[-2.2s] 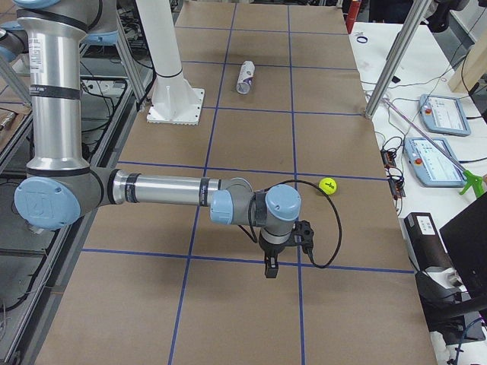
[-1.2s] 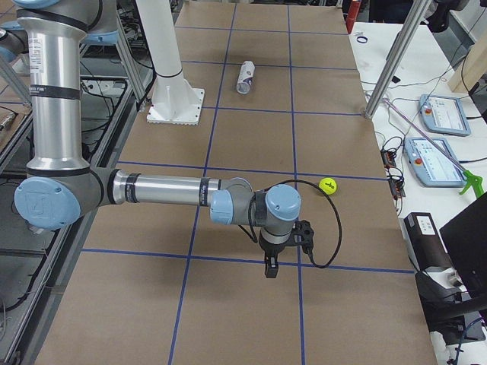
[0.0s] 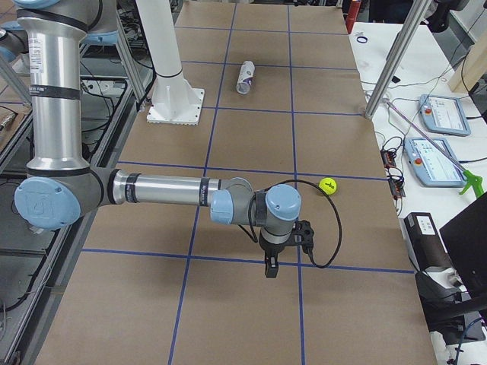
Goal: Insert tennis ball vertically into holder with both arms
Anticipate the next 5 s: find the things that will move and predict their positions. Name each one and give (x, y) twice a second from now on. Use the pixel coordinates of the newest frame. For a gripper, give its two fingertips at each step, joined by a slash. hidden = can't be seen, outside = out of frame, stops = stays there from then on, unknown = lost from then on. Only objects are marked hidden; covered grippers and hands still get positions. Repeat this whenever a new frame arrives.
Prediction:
robot's left gripper: (299, 5)/(292, 11) (305, 27)/(293, 31) (298, 43)/(283, 45) (281, 58)/(265, 57) (275, 63)/(259, 61) (268, 68)/(252, 67) (256, 73)/(240, 73) (252, 79)/(236, 78) (250, 82)/(234, 81) (250, 87)/(235, 87) (251, 91)/(235, 90)

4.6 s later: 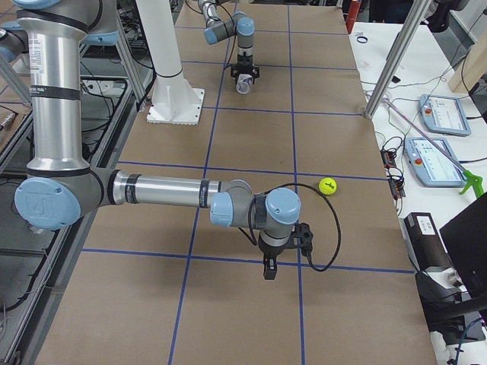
tennis ball can: (245, 78) (245, 78) (245, 78) (245, 77) (245, 77) (245, 77) (245, 73) (245, 70) (256, 74) (266, 78) (271, 81)
robot's left gripper: (251, 88)/(235, 88) (251, 91)/(235, 91) (251, 92)/(235, 92) (250, 93)/(235, 92) (249, 93)/(236, 93) (249, 93)/(237, 92) (251, 85)/(237, 86) (252, 74)/(237, 76) (264, 61)/(249, 63) (277, 66)/(264, 70) (280, 75)/(268, 79)
robot's right gripper: (266, 247)/(267, 274) (266, 247)/(267, 274) (266, 247)/(267, 274) (266, 247)/(267, 274) (266, 247)/(267, 274) (266, 247)/(267, 274) (266, 247)/(267, 274) (266, 247)/(267, 274) (268, 240)/(270, 267) (277, 229)/(282, 255) (284, 214)/(292, 239)

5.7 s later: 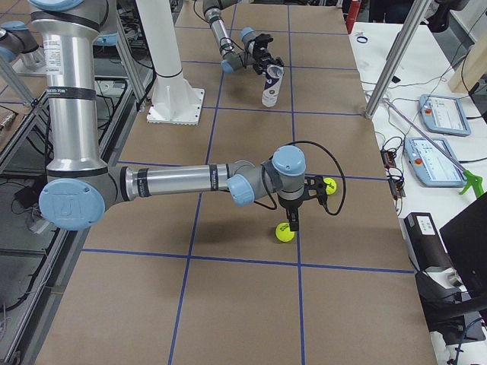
yellow tennis ball: (285, 232) (285, 232) (285, 232) (285, 230) (286, 227) (287, 224) (295, 193) (303, 162) (303, 132) (303, 102) (299, 78)
robot's right gripper: (290, 204)/(294, 228) (290, 209)/(293, 231) (286, 218)/(290, 240) (283, 220)/(287, 241) (283, 224)/(286, 240) (287, 214)/(290, 228) (297, 190)/(300, 205) (302, 155)/(304, 170) (310, 122)/(310, 136) (305, 93)/(303, 106) (299, 70)/(297, 84)

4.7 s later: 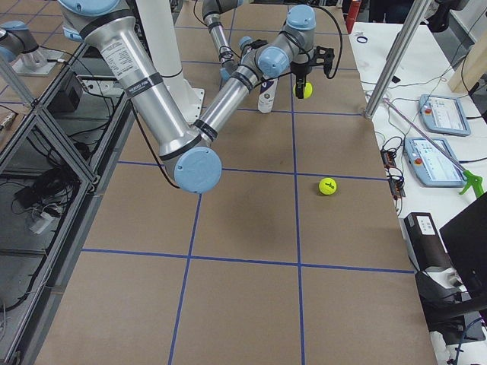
yellow tennis ball: (304, 90) (295, 70) (285, 64) (276, 62) (274, 63) (272, 65) (269, 66) (268, 72) (267, 78) (266, 89) (264, 103)
robot's right gripper: (302, 83)/(300, 97) (296, 65)/(293, 78) (283, 61)/(279, 72) (278, 59)/(274, 69) (275, 61)/(271, 70) (272, 63)/(269, 72) (269, 64)/(265, 74) (267, 63)/(262, 74) (267, 61)/(262, 73) (267, 62)/(262, 74) (276, 64)/(272, 77)

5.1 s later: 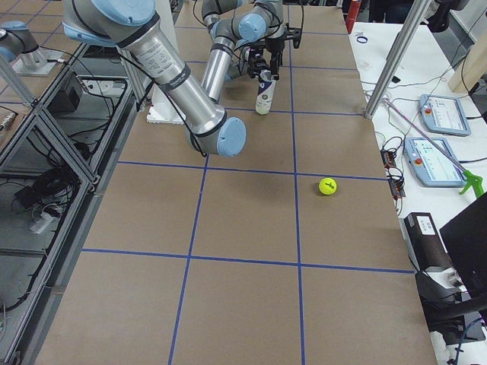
yellow tennis ball with logo: (327, 186) (327, 186) (327, 186) (327, 186) (327, 186) (327, 186) (329, 175) (330, 165) (320, 138) (300, 98) (287, 78)
robot's right gripper: (280, 67)/(277, 80) (302, 91)/(303, 105) (334, 132)/(339, 149) (343, 165)/(349, 182) (335, 170)/(340, 187) (325, 180)/(330, 197) (323, 183)/(328, 196) (326, 165)/(330, 176) (316, 126)/(317, 138) (295, 87)/(294, 98) (277, 68)/(275, 79)

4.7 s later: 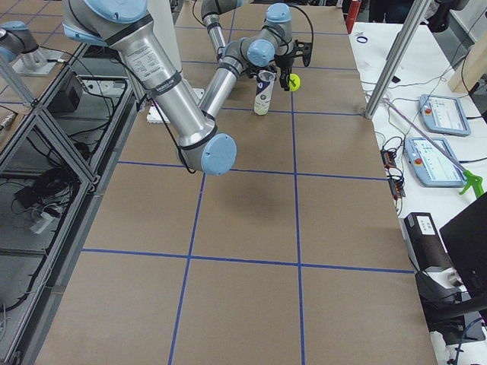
yellow tennis ball with logo: (291, 82) (283, 75) (275, 68) (267, 61) (264, 75) (262, 90) (260, 99) stops
robot's left gripper: (273, 82)/(259, 85) (272, 83)/(258, 85) (272, 83)/(257, 86) (271, 84)/(257, 86) (271, 84)/(257, 86) (271, 84)/(257, 86) (271, 83)/(257, 85) (272, 82)/(255, 85) (271, 79)/(254, 81) (270, 73)/(253, 74) (278, 66)/(261, 69)
robot's right gripper: (288, 79)/(286, 90) (272, 63)/(269, 74) (265, 60)/(263, 70) (265, 60)/(262, 69) (265, 59)/(262, 70) (265, 57)/(261, 70) (269, 56)/(266, 69) (274, 59)/(271, 73) (278, 59)/(275, 74) (286, 69)/(285, 84) (305, 103)/(308, 118)

